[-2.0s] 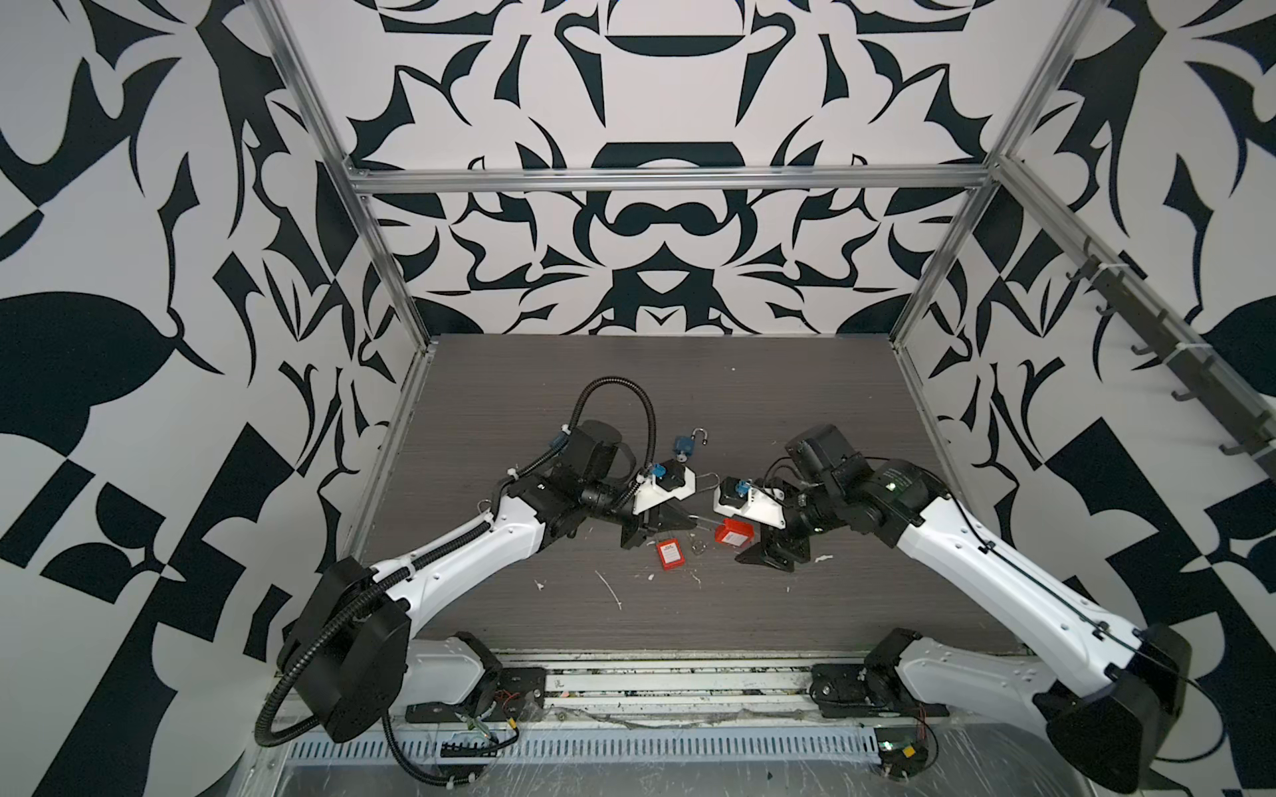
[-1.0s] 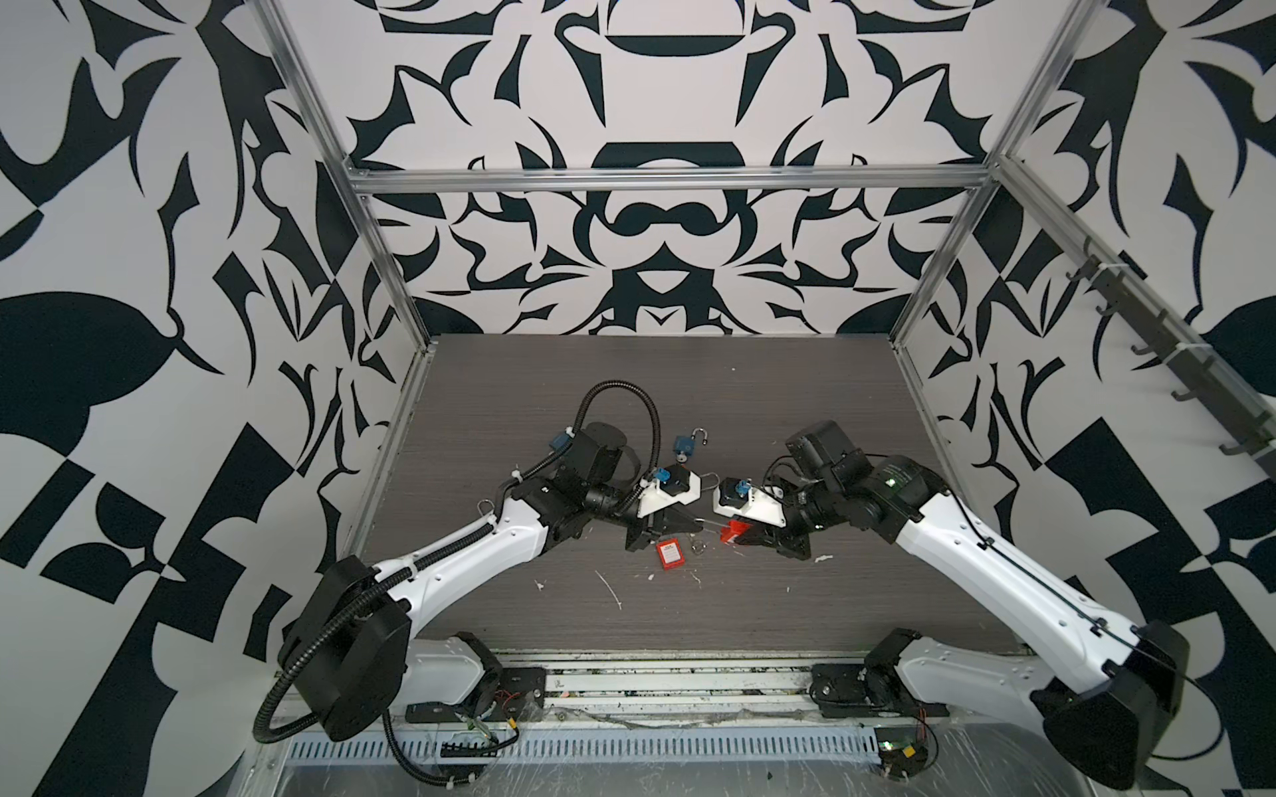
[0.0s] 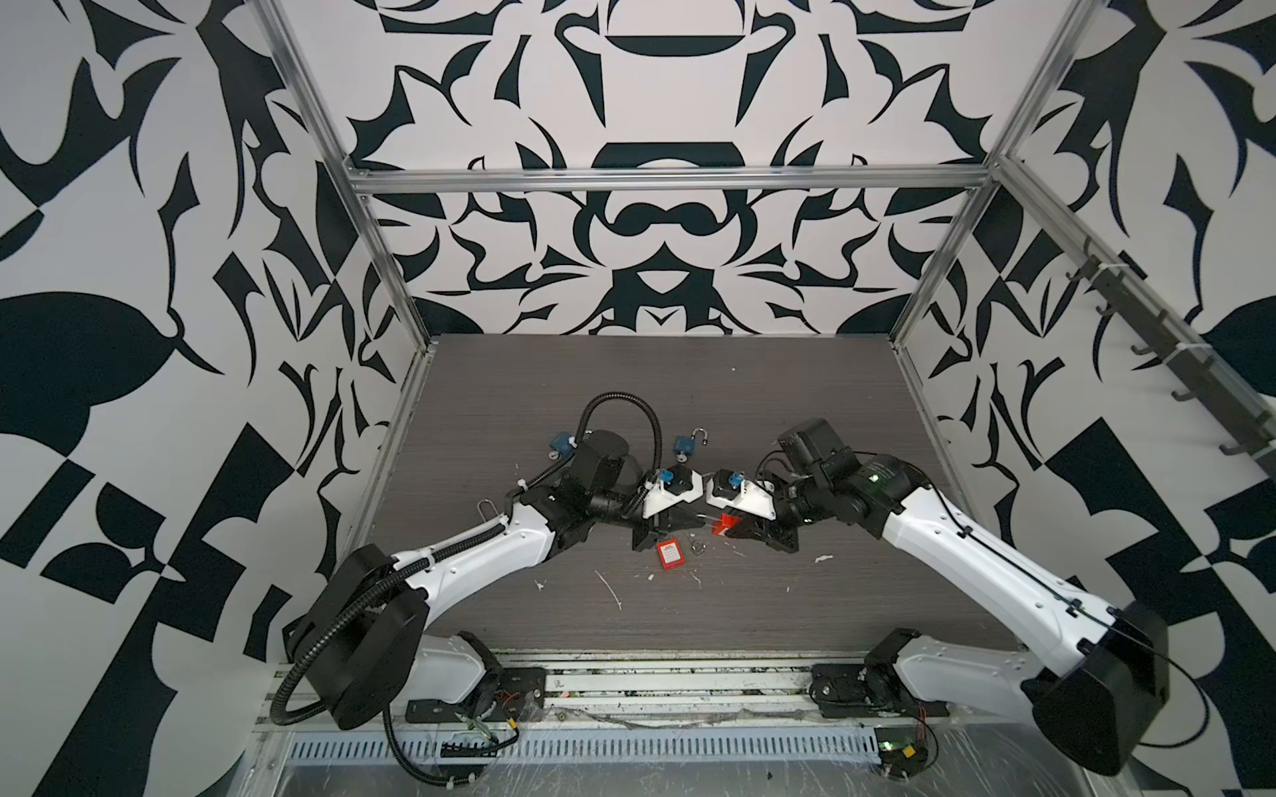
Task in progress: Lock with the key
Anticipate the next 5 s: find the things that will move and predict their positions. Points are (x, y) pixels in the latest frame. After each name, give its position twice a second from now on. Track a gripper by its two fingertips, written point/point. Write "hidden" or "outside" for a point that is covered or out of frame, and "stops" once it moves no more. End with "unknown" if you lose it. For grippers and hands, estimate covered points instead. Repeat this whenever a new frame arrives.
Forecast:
robot's right gripper: (724, 533)/(724, 522) (724, 529)/(724, 492) (761, 538)/(764, 509) (761, 546)/(765, 521) (754, 537)/(760, 507) (766, 543)/(769, 513) (762, 535)/(762, 520) (764, 543)/(765, 512) (759, 541)/(759, 526) (763, 537)/(763, 536) (779, 544)/(779, 543)

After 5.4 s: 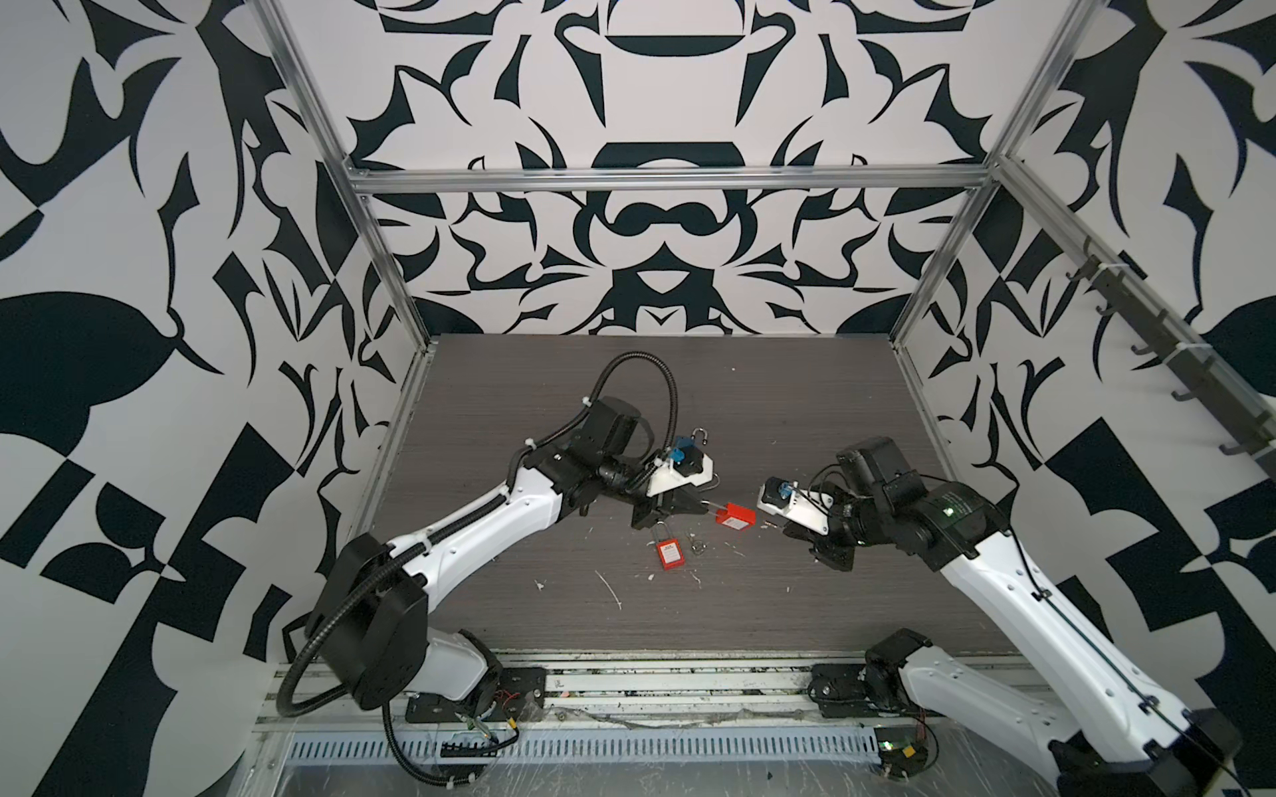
red padlock: (732, 514) (734, 522) (731, 536) (728, 541) (723, 545) (723, 539) (730, 524) (731, 519) (729, 528) (726, 539) (724, 550)
robot's left gripper: (707, 506)/(707, 507) (717, 506)/(717, 507) (714, 522)/(714, 523) (718, 525)/(718, 525) (709, 531)/(709, 532) (709, 527)/(709, 528) (708, 513)/(709, 517) (707, 520)/(708, 522) (702, 529)/(702, 530) (699, 532)/(699, 535) (707, 521)/(706, 529)
robot's right gripper: (785, 531)/(785, 530) (801, 495)/(801, 494) (802, 495)/(802, 495) (793, 504)/(794, 504) (793, 506)/(794, 506) (791, 506)/(792, 505) (792, 501)/(793, 501) (789, 502)/(790, 501) (787, 504)/(788, 504) stops

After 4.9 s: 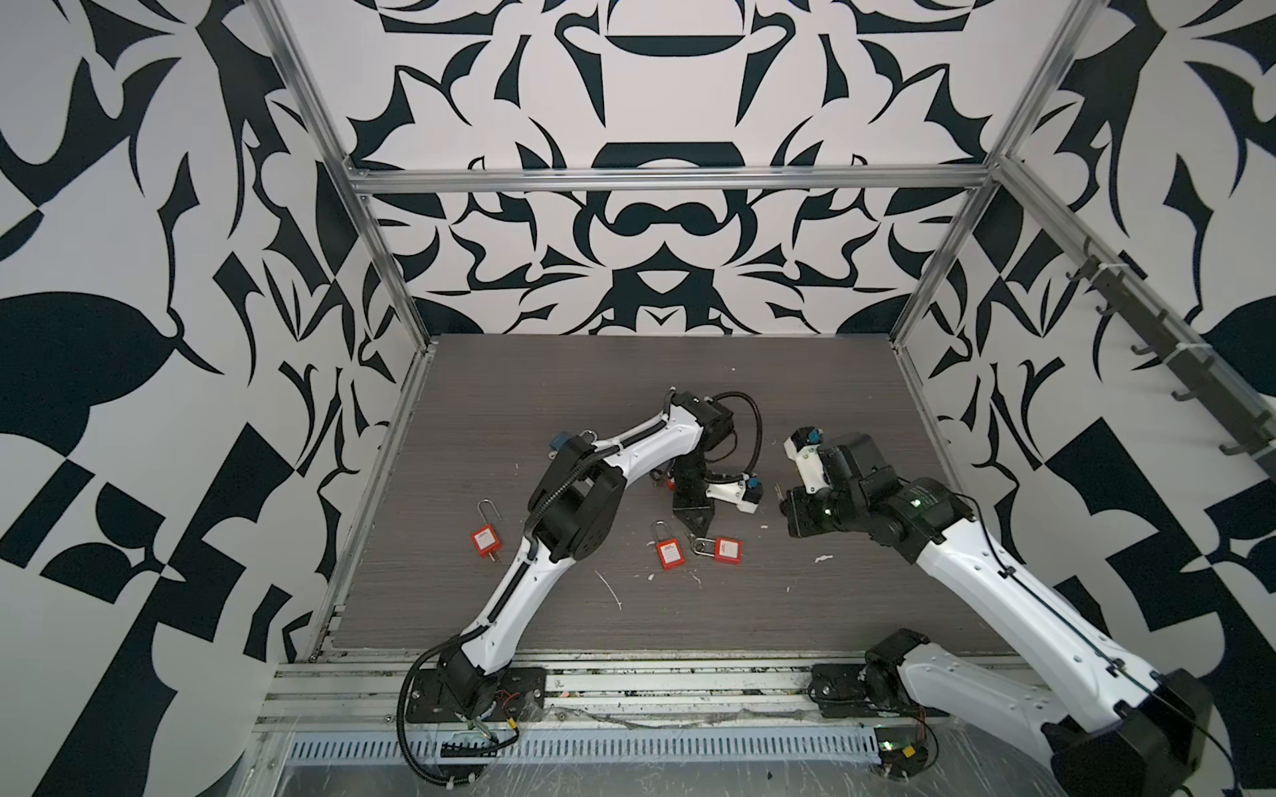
robot's left gripper: (702, 531)/(701, 536) (705, 481)/(708, 492) (653, 454)/(659, 464) (647, 471)/(654, 480) stops
robot's right gripper: (781, 508)/(782, 508) (770, 515)/(771, 514) (738, 542)/(739, 541) (733, 536)/(734, 535) (737, 530)/(739, 528) (728, 527)/(746, 512) (718, 561)/(733, 538) (721, 560)/(734, 539) (723, 551)/(736, 538) stops

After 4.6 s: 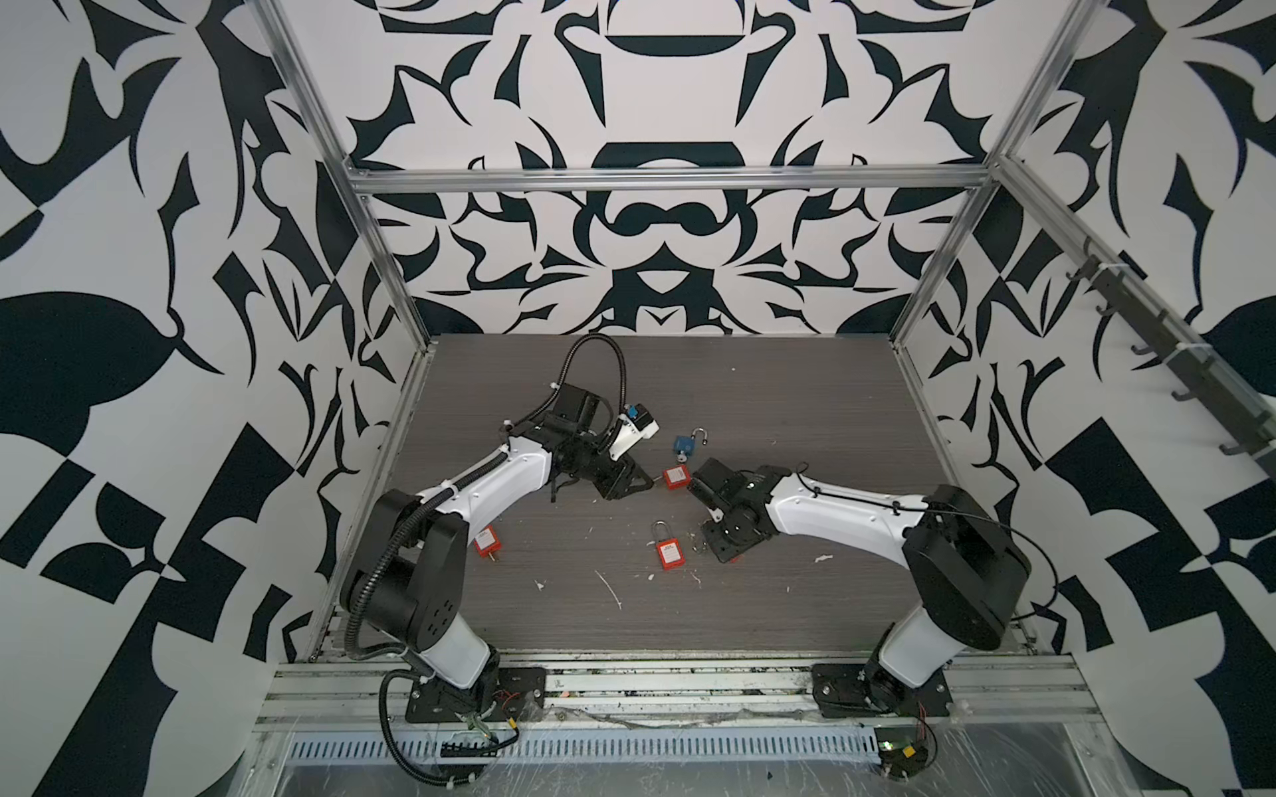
red padlock: (678, 476) (678, 476) (678, 476) (678, 476) (678, 476) (678, 476) (680, 476) (687, 478) (702, 482) (714, 487) (713, 489)
robot's left gripper: (644, 475)/(652, 485) (643, 471)/(652, 482) (642, 473)/(650, 483) (633, 466)/(643, 477) (624, 465)/(636, 478) (655, 465)/(668, 475) (665, 468)/(681, 475) (670, 475)/(687, 483) (688, 490)/(704, 498) (700, 494)/(716, 501) (653, 449)/(671, 456)
robot's right gripper: (719, 547)/(739, 536) (721, 548)/(740, 540) (717, 532)/(743, 521) (687, 501)/(711, 470) (680, 464)/(693, 439) (725, 429)/(758, 422) (753, 453)/(789, 453) (756, 454)/(795, 459) (749, 457)/(787, 462) (759, 466)/(794, 472) (741, 482)/(779, 488)

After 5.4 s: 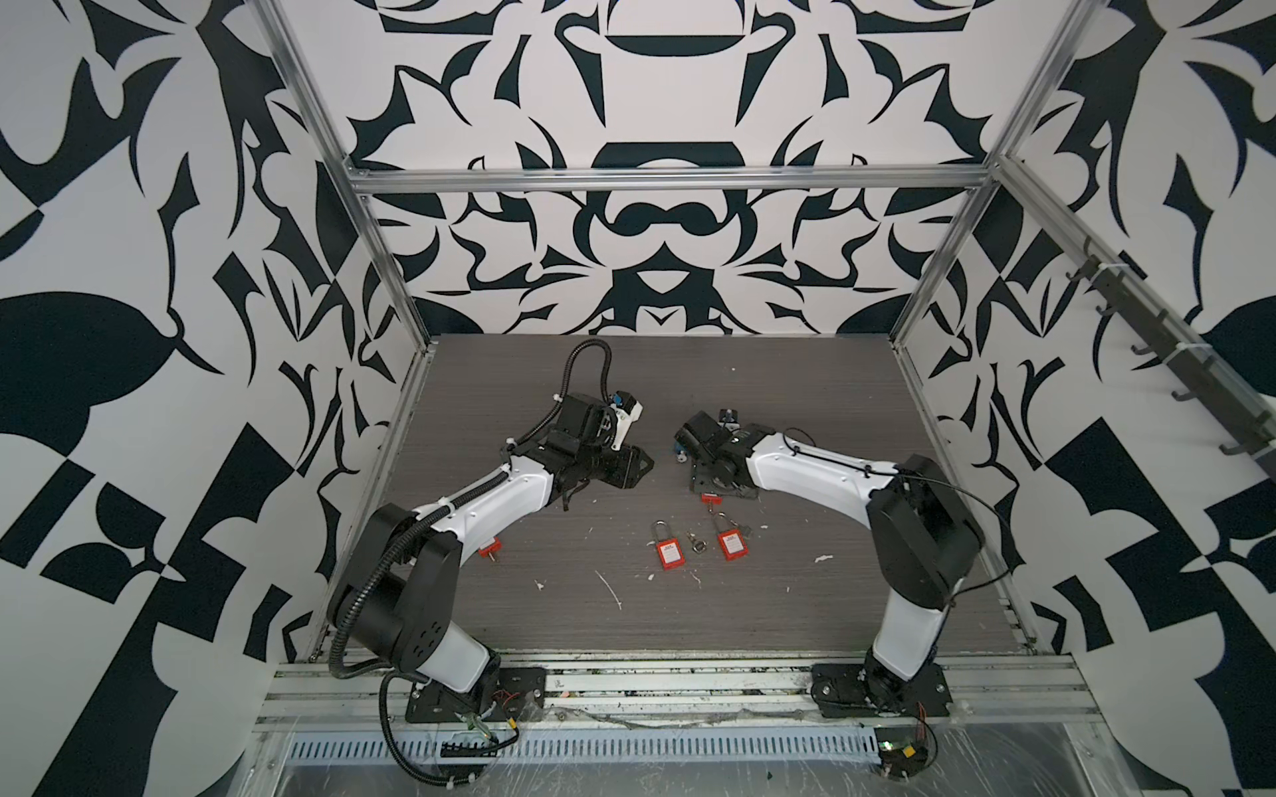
robot's left gripper: (633, 457)/(652, 464) (630, 457)/(649, 465) (628, 457)/(648, 465) (628, 457)/(648, 465) (629, 457)/(648, 465) (628, 448)/(647, 460) (646, 442)/(658, 466) (654, 449)/(663, 472) (663, 470)/(665, 483) (666, 484)/(666, 486) (669, 486)/(669, 487)
robot's right gripper: (706, 479)/(742, 482) (698, 485)/(731, 488) (696, 487)/(723, 490) (696, 486)/(720, 489) (699, 487)/(719, 490) (700, 471)/(719, 466) (702, 481)/(714, 463) (700, 501)/(706, 479) (698, 508)/(703, 485) (699, 512)/(702, 489) (706, 510)/(711, 473)

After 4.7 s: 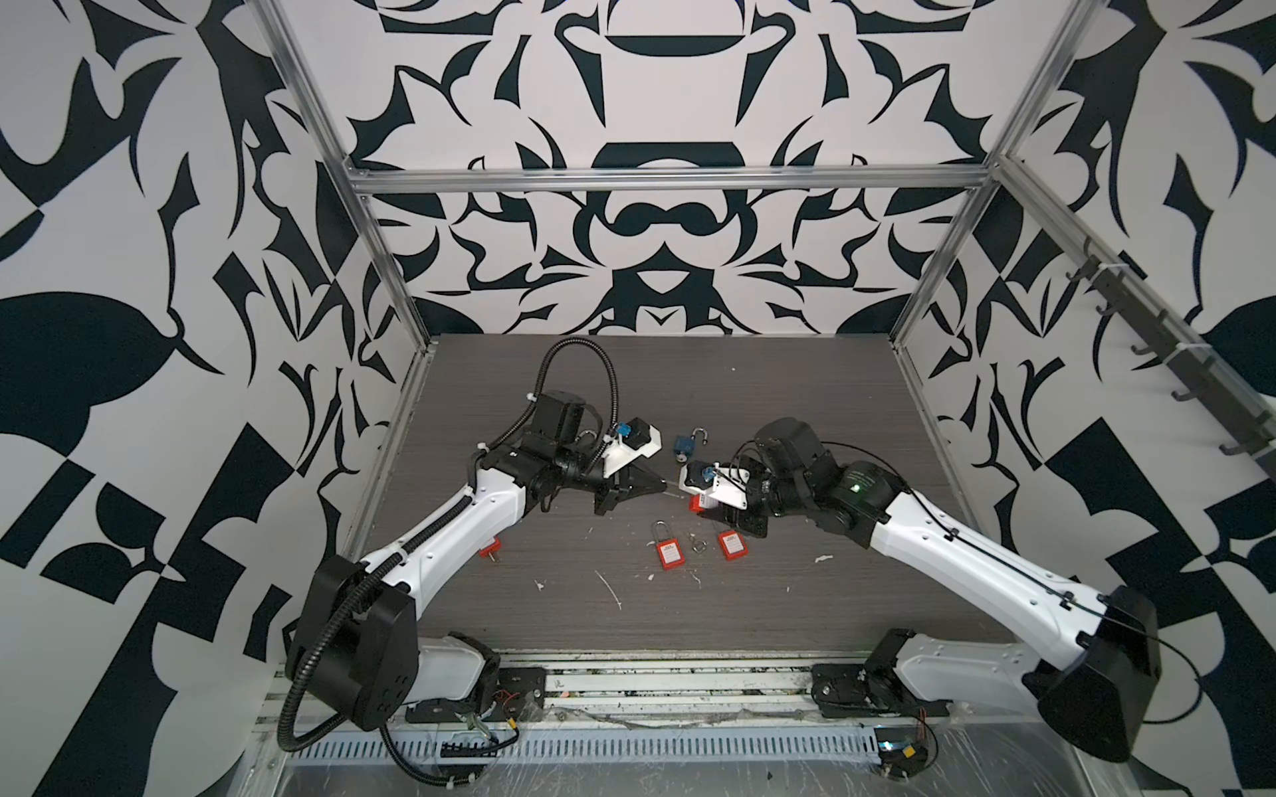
robot's left gripper: (666, 486)/(667, 487) (671, 483)/(671, 485) (677, 484)/(677, 485) (680, 491)/(680, 493) (684, 496)/(683, 498) (698, 510)/(698, 512) (706, 508)/(706, 509) (696, 497)/(696, 498) stops
robot's right gripper: (700, 512)/(704, 487) (712, 509)/(717, 474) (715, 509)/(719, 477) (715, 506)/(716, 488) (716, 513)/(717, 500) (722, 525)/(722, 513) (726, 523)/(726, 511) (718, 516)/(720, 486) (750, 512)/(754, 487) (747, 522)/(750, 503) (742, 519)/(747, 496)

